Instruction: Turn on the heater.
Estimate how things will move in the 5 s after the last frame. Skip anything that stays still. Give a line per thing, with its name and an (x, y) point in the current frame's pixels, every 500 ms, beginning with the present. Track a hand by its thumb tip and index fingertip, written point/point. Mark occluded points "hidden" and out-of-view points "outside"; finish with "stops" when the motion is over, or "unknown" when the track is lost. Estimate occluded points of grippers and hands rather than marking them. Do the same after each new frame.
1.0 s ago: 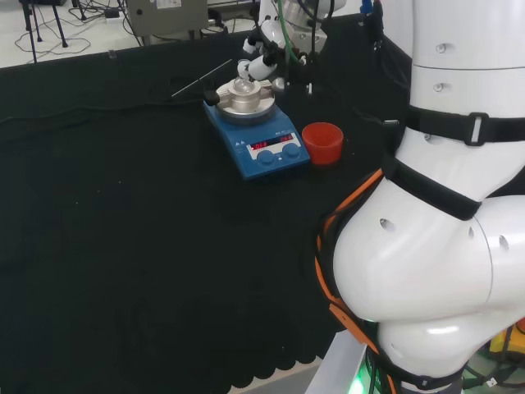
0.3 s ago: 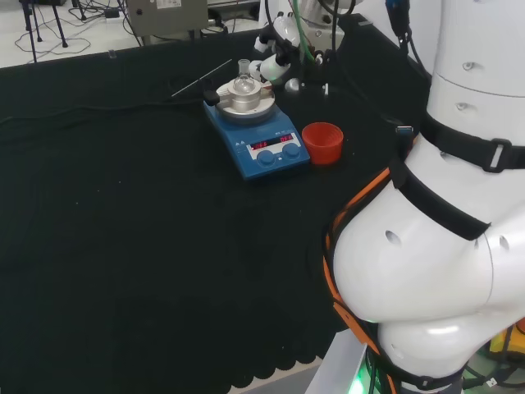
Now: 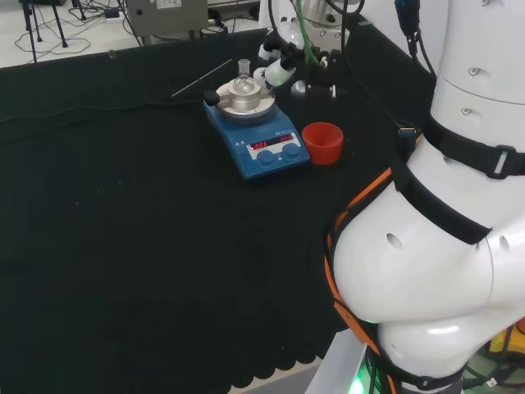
five-fingered robot hand: (260, 77)/(263, 55) (274, 108)/(270, 79) (286, 125)/(276, 98) (291, 134)/(273, 113) (294, 144)/(271, 129) (292, 151)/(269, 138) (288, 154)/(265, 143) (290, 158)/(269, 148) (291, 161)/(269, 150) stops

